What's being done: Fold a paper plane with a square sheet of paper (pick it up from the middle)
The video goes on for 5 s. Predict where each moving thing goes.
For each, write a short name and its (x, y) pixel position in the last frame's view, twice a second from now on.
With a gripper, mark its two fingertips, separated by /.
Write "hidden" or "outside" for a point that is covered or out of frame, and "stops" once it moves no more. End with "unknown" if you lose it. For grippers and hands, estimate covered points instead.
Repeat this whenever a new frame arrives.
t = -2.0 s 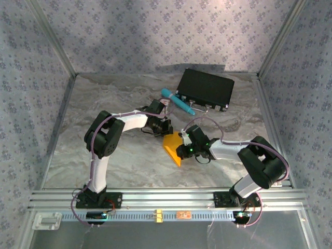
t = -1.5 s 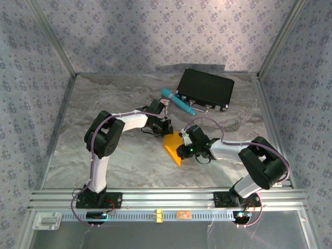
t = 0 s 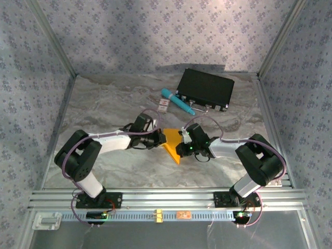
robot's left gripper: (167, 142)/(167, 142) (172, 145)/(172, 145) (171, 148)/(171, 147) stops
robot's right gripper: (177, 151)/(177, 151) (177, 151)/(177, 150) (177, 150)/(177, 150) (176, 150)/(177, 150) (175, 147)/(177, 147) (168, 156)/(168, 156) (170, 157)/(170, 157) (173, 159)/(173, 159) (175, 162)/(175, 162) (179, 165)/(179, 165) (173, 155)/(173, 155)

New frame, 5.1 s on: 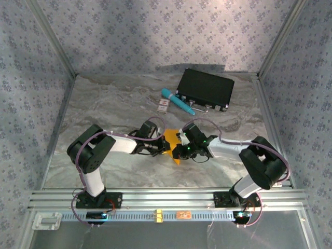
robot's left gripper: (170, 149)/(171, 149) (170, 149)/(172, 149) (172, 151)/(172, 151) (167, 145)/(167, 145) (163, 143)/(163, 143) (163, 138)/(163, 138) (167, 147)/(167, 147) (162, 143)/(162, 143) (162, 140)/(163, 139) (171, 147)/(171, 147) (171, 147)/(171, 147)

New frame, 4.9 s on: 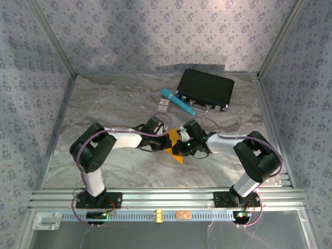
robot's left gripper: (171, 147)/(171, 147) (171, 146)/(171, 146) (171, 146)/(171, 146) (171, 147)/(171, 146) (171, 147)/(171, 147) (166, 146)/(169, 145) (153, 143)/(159, 140) (155, 145)/(160, 142) (155, 144)/(160, 141) (157, 144)/(163, 140) (160, 143)/(165, 139)
robot's right gripper: (172, 153)/(172, 153) (177, 160)/(177, 160) (172, 153)/(172, 153) (178, 162)/(178, 162) (188, 159)/(189, 159) (185, 153)/(189, 154) (178, 149)/(183, 149) (177, 146)/(179, 146) (178, 146)/(179, 146) (180, 144)/(180, 144) (181, 144)/(181, 144)

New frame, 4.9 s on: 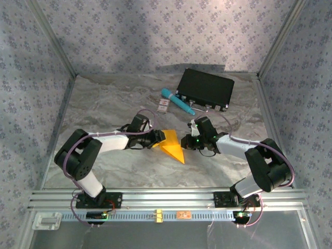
robot's left gripper: (159, 143)/(165, 139) (163, 141)/(167, 138) (165, 137)/(167, 135) stops
robot's right gripper: (181, 144)/(181, 144) (181, 144)/(182, 144) (181, 144)/(187, 144) (180, 143)/(187, 143) (183, 153)/(190, 149) (178, 158)/(183, 152) (178, 157)/(182, 152) (178, 156)/(182, 152) stops

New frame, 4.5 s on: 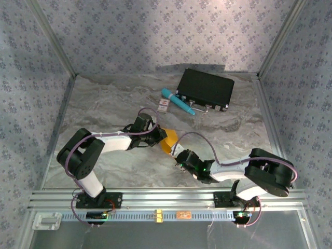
robot's left gripper: (167, 136)/(167, 136) (167, 136)/(167, 136) (167, 136)/(167, 136) (167, 137)/(167, 136) (167, 137)/(167, 136) (167, 136)/(167, 136) (160, 135)/(166, 130) (158, 135)/(165, 130) (159, 134)/(163, 131) (162, 136)/(163, 135) (164, 143)/(164, 143)

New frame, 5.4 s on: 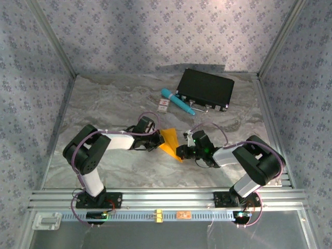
robot's left gripper: (164, 143)/(164, 143) (164, 143)/(164, 143) (164, 143)/(164, 143) (164, 140)/(164, 140) (171, 137)/(171, 137) (172, 138)/(172, 138) stops

